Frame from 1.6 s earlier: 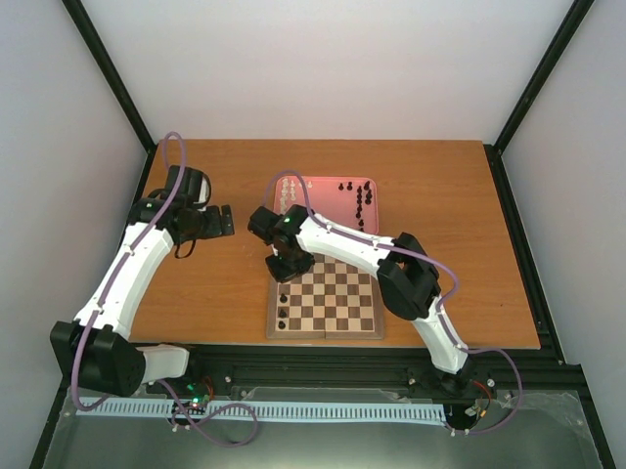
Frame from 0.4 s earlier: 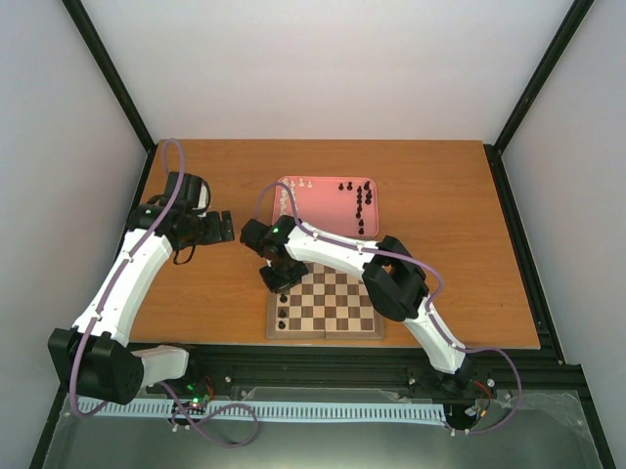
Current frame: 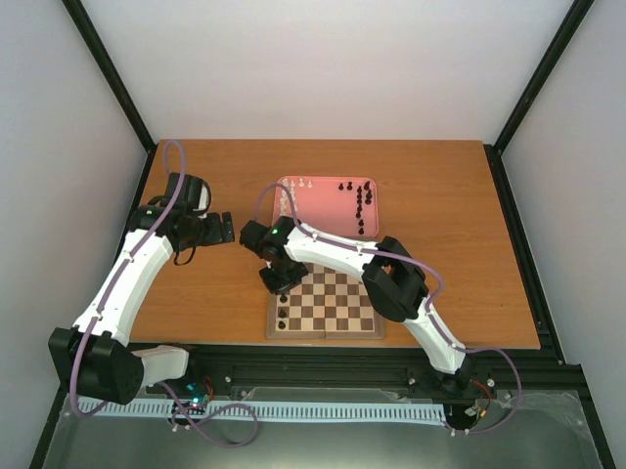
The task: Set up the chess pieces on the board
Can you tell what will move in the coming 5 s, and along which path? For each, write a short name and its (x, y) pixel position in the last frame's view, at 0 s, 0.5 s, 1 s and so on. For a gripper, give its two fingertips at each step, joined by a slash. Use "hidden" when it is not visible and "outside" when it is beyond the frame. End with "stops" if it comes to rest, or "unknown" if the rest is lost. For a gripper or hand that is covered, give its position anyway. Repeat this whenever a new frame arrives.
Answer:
robot's right gripper: (283, 292)/(286, 290) (282, 294)/(286, 291) (280, 294)/(290, 288) (274, 280)/(287, 273) (279, 272)/(292, 265) (282, 282)/(295, 275) (284, 284)/(297, 277) (273, 272)/(287, 264) (276, 291)/(290, 281) stops

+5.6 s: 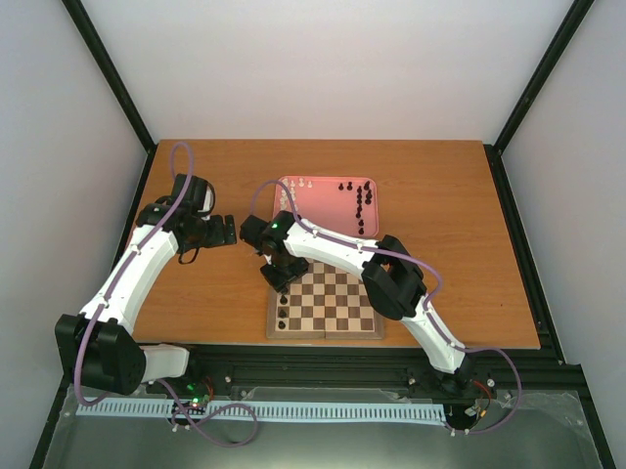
robot's left gripper: (197, 240)/(234, 235) (198, 240)/(234, 235) (197, 240)/(234, 234) (202, 235)/(238, 229) (205, 233)/(241, 227) stops
robot's right gripper: (280, 290)/(293, 280) (273, 290)/(292, 276) (281, 239)/(302, 230) (351, 184)/(370, 182) (363, 188)/(378, 187) (363, 192)/(376, 191) (364, 198)/(375, 197) (365, 199)/(374, 199) (366, 202)/(371, 201) (367, 202)/(370, 202) (371, 198)/(374, 198)

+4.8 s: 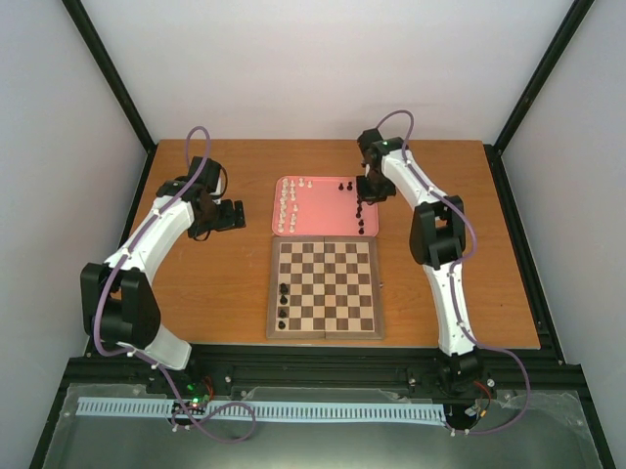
robot's left gripper: (207, 228)/(242, 222) (205, 228)/(240, 222) (198, 242)/(235, 236) (195, 246)/(232, 239) stops
robot's right gripper: (369, 202)/(372, 202) (368, 198)/(371, 198) (315, 228)/(318, 227) (284, 264)/(287, 263) (284, 272)/(286, 271) (283, 275)/(286, 274) (285, 277)/(287, 276) (284, 278)/(287, 276) (282, 280)/(288, 277) stops

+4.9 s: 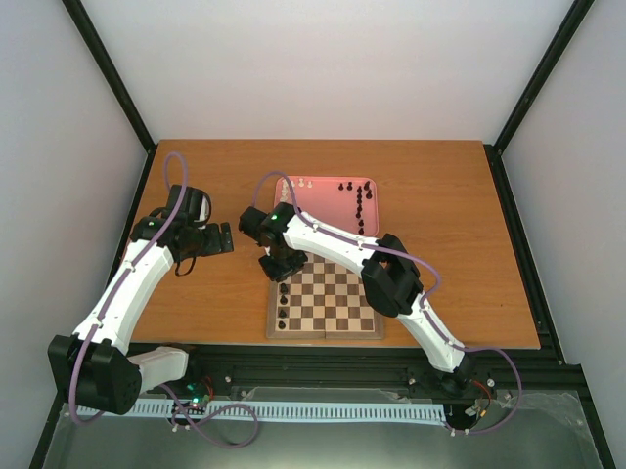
robot's left gripper: (193, 247)/(230, 241) (193, 247)/(230, 241) (194, 242)/(231, 236) (199, 237)/(236, 231) (202, 236)/(238, 230) (205, 233)/(240, 227) (206, 232)/(241, 226) (206, 232)/(241, 226) (204, 229)/(239, 223) (198, 236)/(234, 230) (196, 245)/(233, 239)
robot's right gripper: (280, 281)/(290, 275) (271, 270)/(287, 261) (322, 199)/(343, 195) (357, 185)/(375, 184) (364, 188)/(377, 187) (364, 193)/(374, 192) (365, 192)/(371, 192) (367, 194)/(370, 194) (373, 193)/(375, 193) (337, 200)/(339, 200) (286, 250)/(288, 249)

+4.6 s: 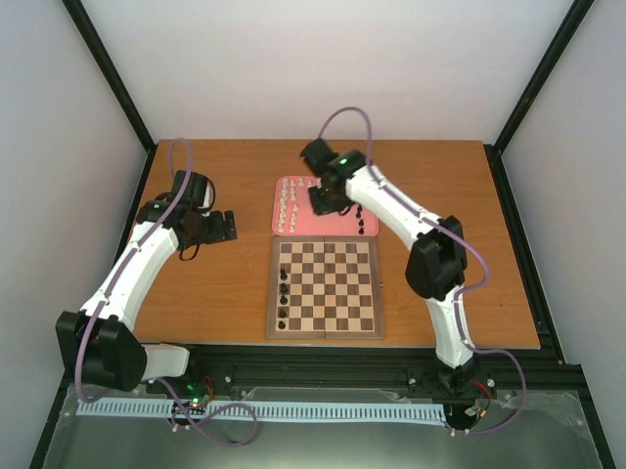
robot's left gripper: (197, 237)/(234, 231) (196, 246)/(232, 239) (195, 247)/(232, 241) (196, 248)/(232, 242) (196, 248)/(233, 242) (196, 248)/(233, 242) (196, 248)/(233, 242) (196, 249)/(233, 242) (197, 250)/(234, 243) (201, 242)/(237, 236) (205, 239)/(240, 233)
robot's right gripper: (326, 208)/(328, 208) (285, 252)/(287, 251) (280, 265)/(282, 265) (283, 266)/(285, 265) (284, 264)/(286, 263) (284, 266)/(286, 265) (282, 268)/(290, 265) (275, 262)/(285, 258) (301, 214)/(314, 212) (359, 179)/(373, 179) (363, 183)/(375, 183)

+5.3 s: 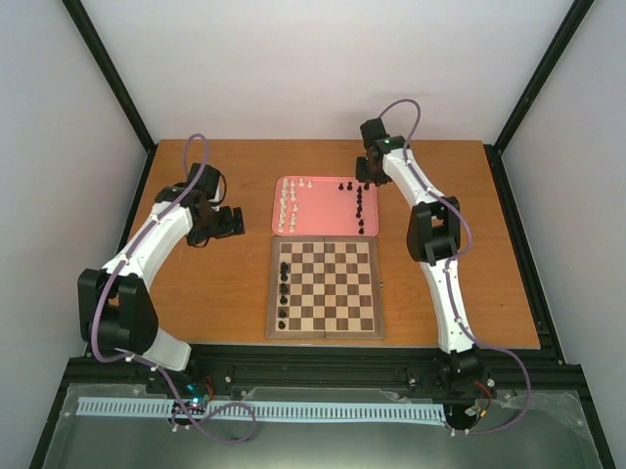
black chess knight: (367, 186) (367, 186) (367, 186) (367, 186) (367, 183) (370, 173) hidden hidden (286, 254) stops
robot's right gripper: (363, 179)/(374, 179) (363, 175)/(372, 176) (363, 180)/(371, 181) (363, 181)/(368, 182) (365, 182)/(367, 182) (370, 158)/(372, 158) (311, 182)/(312, 182) (287, 234)/(289, 234) (282, 249)/(283, 249) stops

